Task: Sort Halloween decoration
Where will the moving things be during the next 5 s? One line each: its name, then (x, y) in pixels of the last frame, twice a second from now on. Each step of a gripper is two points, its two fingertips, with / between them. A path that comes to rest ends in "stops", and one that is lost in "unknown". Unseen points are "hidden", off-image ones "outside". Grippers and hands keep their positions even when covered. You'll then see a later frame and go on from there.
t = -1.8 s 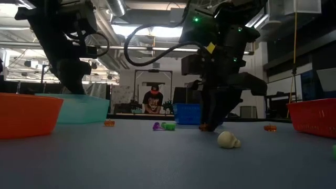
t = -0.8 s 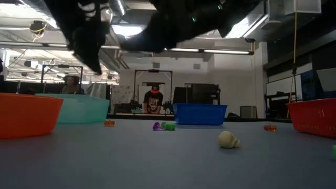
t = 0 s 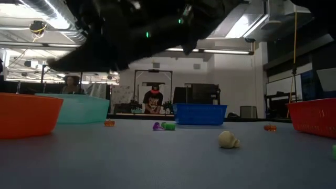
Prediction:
small orange pumpkin: (52, 63) (50, 77) hidden hidden hidden hidden hidden hidden hidden hidden hidden
robot's left gripper: (107, 51)/(110, 51) (107, 51)/(110, 51) (107, 51)/(110, 51) (107, 51)/(111, 51) (110, 50)/(112, 47) (114, 68)/(114, 65) (111, 104)/(108, 105) (110, 117)/(109, 120) (115, 118)/(114, 120) (111, 128)/(109, 130) (108, 130)/(106, 132)
robot's right gripper: (51, 52)/(56, 55) (49, 69)/(54, 71) (45, 68)/(57, 73) (104, 24)/(104, 38) outside/(186, 3) outside outside/(244, 1) (259, 25)/(242, 38) (261, 32)/(242, 46) stops

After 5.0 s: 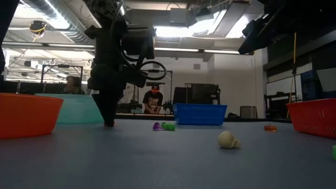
small orange pumpkin: (109, 123) (109, 123) (111, 108) (95, 81) (31, 70) hidden hidden hidden hidden hidden hidden
robot's left gripper: (108, 130)/(106, 132) (106, 131)/(105, 132) (119, 113)/(118, 114) (97, 86)/(94, 83) (28, 75)/(18, 71) (17, 74)/outside (74, 73)/(58, 58) (155, 48)/(154, 30) (176, 65)/(181, 59) (163, 107)/(163, 109) (163, 125)/(164, 127)

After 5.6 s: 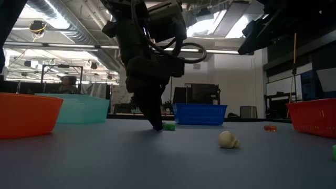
purple plastic ring: (159, 127) (159, 127) (159, 127) (159, 127) (161, 126) (163, 125) (165, 123) (167, 120) (184, 97) (188, 92) (188, 91)
green plastic toy: (169, 127) (169, 127) (169, 127) (169, 127) (169, 127) (172, 127) (174, 127) stops
robot's left gripper: (158, 128)/(160, 130) (159, 128)/(160, 130) (159, 128)/(160, 130) (159, 128)/(160, 129) (159, 129)/(160, 129) (159, 129)/(159, 129) (159, 129)/(159, 129) (163, 122)/(163, 122) (180, 99)/(180, 99) (187, 94)/(187, 94) (186, 93)/(186, 93)

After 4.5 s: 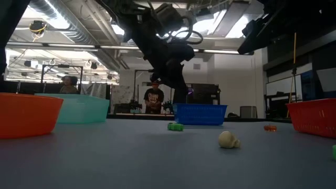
green plastic toy: (175, 127) (175, 127) (175, 127) (175, 127) (175, 127) (175, 127) (175, 127) (175, 127) (175, 127) (174, 127) (174, 120)
robot's left gripper: (187, 94)/(187, 94) (186, 93)/(186, 93) (182, 93)/(185, 93) (184, 79)/(187, 78) (164, 40)/(166, 36) (144, 30)/(144, 25) (142, 24)/(142, 18) stops
robot's right gripper: (260, 32)/(242, 46) (260, 32)/(242, 46) (260, 32)/(242, 46) (251, 24)/(234, 40) (204, 33)/(203, 43) (180, 71)/(185, 75) (174, 98)/(179, 98) (170, 119)/(176, 117) (172, 123)/(177, 120) (174, 123)/(175, 122) (174, 123)/(175, 122)

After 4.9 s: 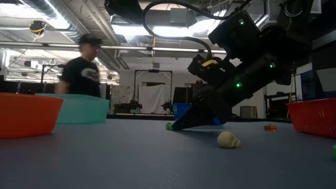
green plastic toy: (173, 127) (175, 95) (227, 61) (299, 57) hidden hidden hidden hidden hidden hidden hidden
robot's left gripper: (143, 23)/(143, 18) (143, 23)/(143, 18) (143, 23)/(143, 18) (158, 11)/(160, 3) (177, 15)/(179, 5) (196, 17)/outside (216, 55)/(222, 39) (223, 101)/(230, 93) (230, 91)/(237, 84) (235, 111)/(245, 110) (230, 142)/(239, 148)
robot's right gripper: (174, 123)/(175, 122) (173, 95)/(174, 95) (229, 45)/(227, 49) (331, 50)/(326, 55) outside outside outside outside outside outside outside/(332, 58)

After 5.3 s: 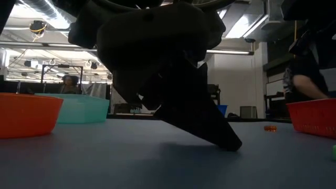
small white skull: hidden hidden (236, 141) (234, 128) (211, 71) (133, 43) hidden hidden hidden hidden hidden
teal plastic bowl: (72, 109) (72, 109) (72, 109) (72, 109) (72, 109) (72, 109) (72, 109) (72, 109) (74, 109) (79, 109) (79, 109)
robot's left gripper: (231, 144)/(238, 149) (232, 146)/(236, 148) (232, 146)/(234, 148) (233, 138)/(235, 139) (219, 70)/(221, 68) (136, 49)/(136, 48) (93, 64)/(93, 64) (74, 93)/(73, 95) (98, 96)/(101, 98) (104, 95)/(107, 96) (113, 80)/(116, 80)
robot's right gripper: outside/(332, 58) outside/(332, 58) outside/(332, 58) outside/(332, 58) outside/(332, 58) outside/(332, 58) outside/(332, 58) outside/(325, 57) (280, 28)/(271, 43) (255, 59)/(254, 68) (258, 95)/(257, 99)

